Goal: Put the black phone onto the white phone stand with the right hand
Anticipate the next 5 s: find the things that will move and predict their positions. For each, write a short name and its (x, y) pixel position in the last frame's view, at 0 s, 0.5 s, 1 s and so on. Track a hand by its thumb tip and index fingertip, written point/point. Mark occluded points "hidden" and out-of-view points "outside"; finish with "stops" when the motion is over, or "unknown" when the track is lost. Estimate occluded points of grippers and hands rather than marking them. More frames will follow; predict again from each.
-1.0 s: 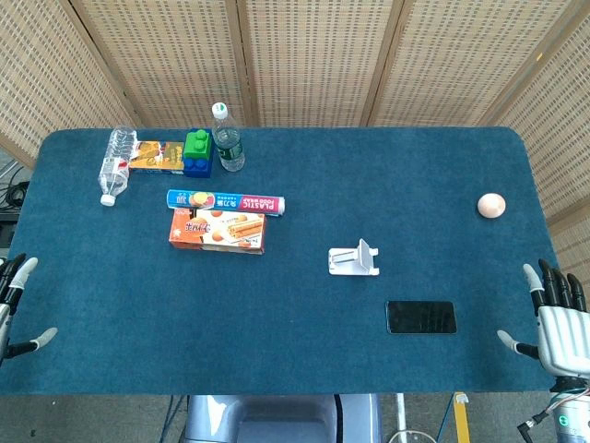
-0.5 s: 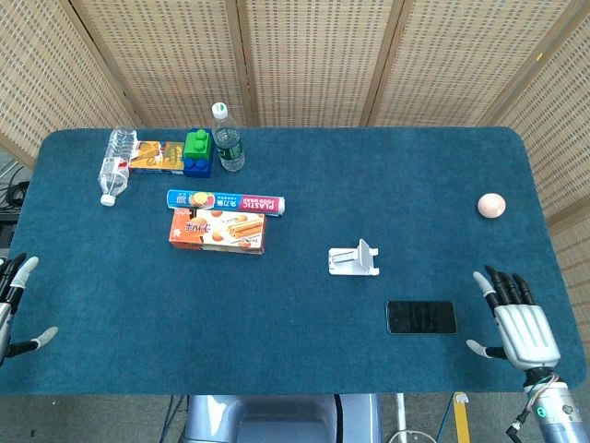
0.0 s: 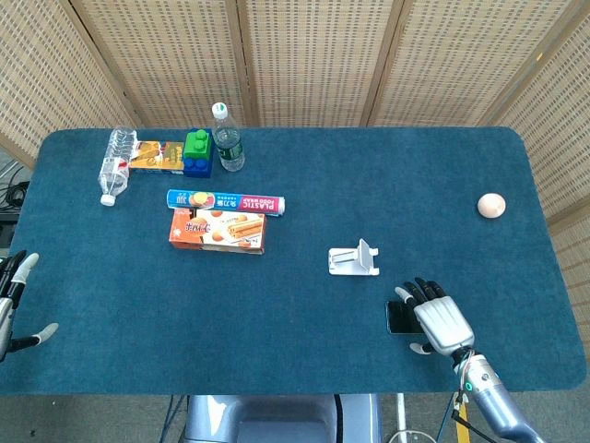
black phone: (421, 317) (421, 317) (421, 317) (420, 320) (417, 307) (396, 261) (376, 235) (367, 235) (361, 241) (361, 245) (364, 250)
right hand: (411, 346)/(396, 289) (405, 343)/(394, 292) (404, 341)/(396, 294) (402, 340)/(397, 298) (394, 326)/(392, 285) (377, 279)/(380, 236) (362, 246)/(371, 206) (354, 246)/(362, 206) (347, 253)/(353, 214) (348, 257)/(353, 218) (351, 264)/(355, 225)

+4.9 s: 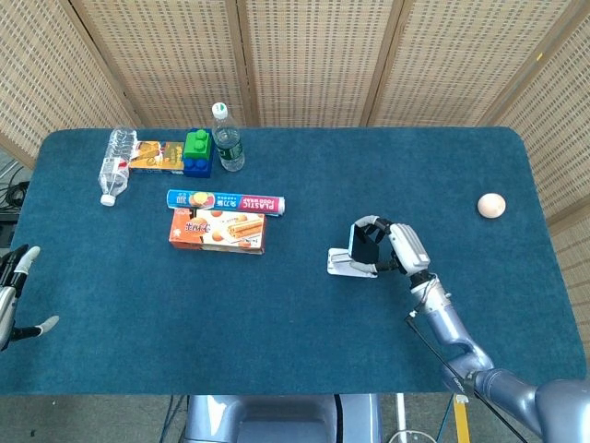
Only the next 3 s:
right hand: (351, 264)/(356, 224) (348, 265)/(352, 227) (345, 266)/(349, 227) (346, 268)/(349, 229) (346, 275)/(349, 220) (360, 275)/(364, 212) (427, 296)/(442, 228)

